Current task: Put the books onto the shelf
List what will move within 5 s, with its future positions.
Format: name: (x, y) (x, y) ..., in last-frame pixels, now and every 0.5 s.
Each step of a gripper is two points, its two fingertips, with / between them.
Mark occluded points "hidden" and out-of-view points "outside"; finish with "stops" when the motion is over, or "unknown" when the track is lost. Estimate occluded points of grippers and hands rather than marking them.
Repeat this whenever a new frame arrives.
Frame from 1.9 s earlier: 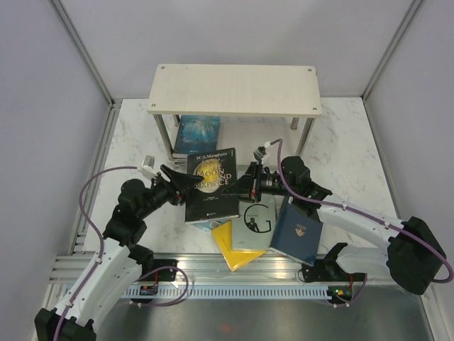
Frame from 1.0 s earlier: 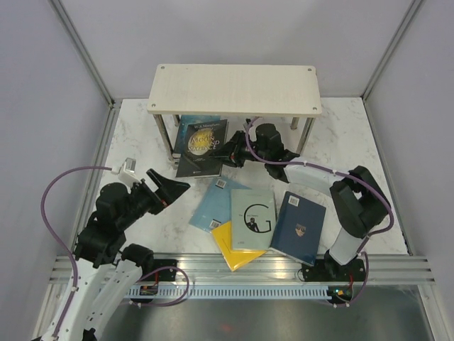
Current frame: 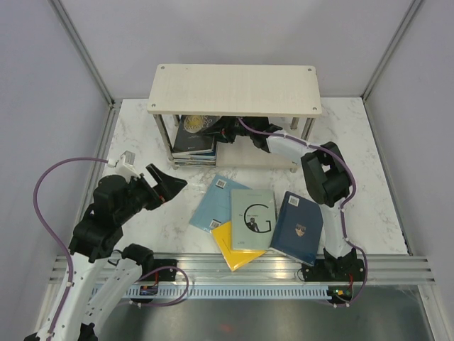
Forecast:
pale green book with letter G: (253, 220) (253, 220) (253, 220) (253, 220) (253, 220) (254, 219) (256, 217) (256, 208) (245, 182) (243, 173) (245, 168)
robot's left gripper: (169, 190)/(185, 181) (169, 189)/(186, 180) (171, 191)/(187, 182) (187, 202)/(201, 193) (215, 214)/(230, 208) (234, 211)/(248, 206) (249, 211)/(251, 210) (246, 204)/(248, 203) (234, 178)/(235, 176) (231, 170)/(231, 168) (233, 168)/(233, 165)
robot's right gripper: (204, 133)/(206, 136) (203, 131)/(214, 143) (230, 147)/(245, 158) (242, 169)/(258, 178) (262, 204)/(277, 210) (267, 210)/(278, 213) (269, 212)/(274, 213) (269, 199)/(288, 203) (266, 195)/(280, 203) (262, 185)/(267, 196) (262, 184)/(263, 187)

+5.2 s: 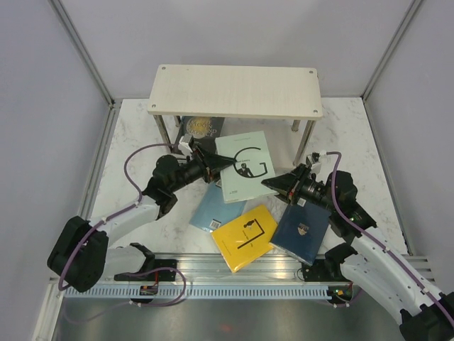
pale green book with letter G: (247, 166) (255, 166) (265, 150) (265, 141) (267, 139) stops
robot's left gripper: (236, 165)/(236, 160) (208, 169)/(216, 158) (194, 179)/(205, 171) (189, 187)/(200, 179) (187, 188)/(199, 181) (187, 191)/(199, 186) (188, 196)/(201, 190) (194, 229)/(207, 219) (209, 246)/(222, 236) (238, 237)/(240, 234) (241, 233)/(242, 232)
robot's right gripper: (263, 182)/(263, 185) (265, 176)/(265, 179) (277, 158)/(278, 162) (276, 150)/(277, 154) (282, 151)/(283, 155) (283, 141)/(286, 158) (287, 160)/(293, 178) (287, 182)/(300, 197) (279, 202)/(296, 214) (280, 207)/(298, 217) (281, 208)/(299, 217)

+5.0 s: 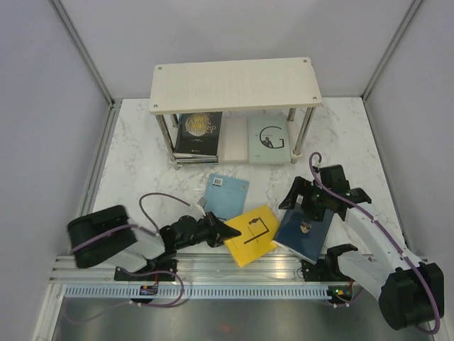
yellow book: (253, 236) (242, 230) (247, 228) (250, 234) (251, 238) (243, 227) (234, 185) (228, 164) (223, 153) (221, 148) (218, 141)
robot's left gripper: (240, 234)/(241, 233) (222, 211)/(224, 211) (231, 220)/(232, 221) (234, 226)/(235, 226) (238, 224)/(238, 224) (223, 181)/(233, 182) (197, 159)/(212, 161) (182, 169)/(200, 167) (206, 162)/(210, 159) (214, 154)/(214, 154) (208, 141)/(208, 141)
robot's right gripper: (280, 207)/(299, 216) (269, 187)/(284, 192) (263, 186)/(272, 188) (263, 199)/(262, 199) (252, 222)/(252, 222) (246, 212)/(246, 212) (240, 158)/(240, 158) (238, 146)/(239, 146) (235, 137)/(235, 137) (235, 133)/(234, 134) (237, 140)/(235, 146)

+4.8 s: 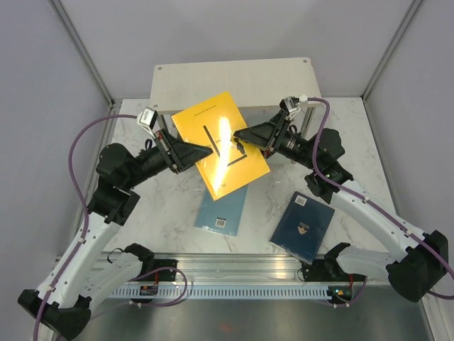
yellow book: (221, 145) (214, 132) (219, 144) (235, 163) (252, 162) (264, 135) (267, 132) (264, 136) (264, 136) (263, 130) (267, 131)
robot's left gripper: (211, 149)/(211, 148) (206, 135)/(207, 135) (204, 142)/(205, 140) (185, 156)/(198, 152) (181, 160)/(196, 156) (178, 164)/(193, 161) (179, 163)/(196, 159) (181, 162)/(198, 158) (181, 164)/(198, 160) (180, 164)/(197, 160) (181, 174)/(199, 169)
robot's right gripper: (235, 133)/(233, 139) (240, 150)/(239, 155) (240, 155)/(239, 156) (254, 191)/(255, 192) (267, 170)/(268, 171) (272, 143)/(273, 145) (272, 142)/(275, 151) (272, 152)/(276, 165) (273, 157)/(277, 168) (278, 147)/(279, 150) (292, 144)/(294, 157)

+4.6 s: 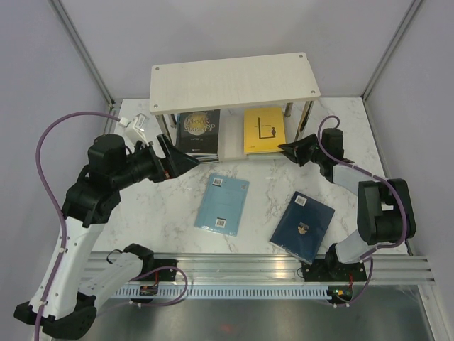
light blue book: (222, 205) (222, 205) (222, 205) (222, 205) (225, 202) (231, 204) (232, 196) (230, 187) (223, 177) (214, 163) (205, 158)
robot's left gripper: (180, 165)/(197, 161) (182, 179)/(200, 173) (184, 208)/(203, 199) (186, 220)/(205, 211) (210, 212)/(225, 205) (207, 223)/(220, 216) (200, 214)/(214, 207) (211, 189)/(217, 185) (220, 179)/(220, 178) (208, 160)/(208, 159) (199, 157)/(200, 156)
robot's right gripper: (281, 147)/(281, 150) (295, 144)/(298, 157) (258, 179)/(267, 189) (242, 202)/(253, 209) (227, 202)/(236, 209) (234, 209)/(235, 209) (239, 198)/(241, 198) (237, 196)/(238, 197) (235, 195)/(237, 198) (238, 189)/(238, 194) (234, 175)/(233, 179)

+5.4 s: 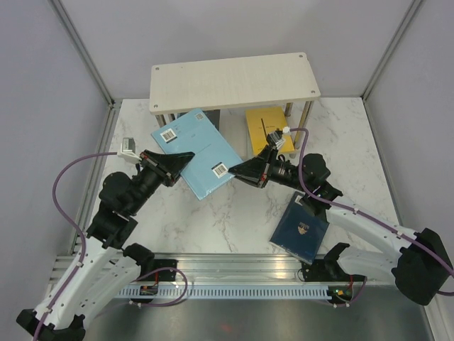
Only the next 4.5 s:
light blue book: (198, 153) (208, 162) (238, 153) (261, 135) (270, 126) (269, 129) stops
navy book with crest: (302, 227) (302, 227) (302, 227) (302, 227) (302, 227) (302, 227) (302, 227) (297, 226) (292, 225) (285, 225)
robot's left gripper: (194, 154)/(194, 153) (197, 166)/(199, 162) (181, 183)/(193, 172) (175, 189)/(188, 180) (172, 193)/(185, 184) (174, 194)/(188, 184) (175, 195)/(189, 186) (204, 209)/(219, 200) (247, 217)/(266, 214) (257, 223)/(275, 221)
robot's right gripper: (229, 169)/(229, 171) (237, 174)/(237, 175) (261, 166)/(261, 167) (277, 145)/(277, 147) (282, 134)/(283, 136) (282, 141)/(282, 143) (284, 142)/(292, 160) (312, 167)/(331, 182) (317, 208)/(339, 223) (286, 220)/(304, 234)

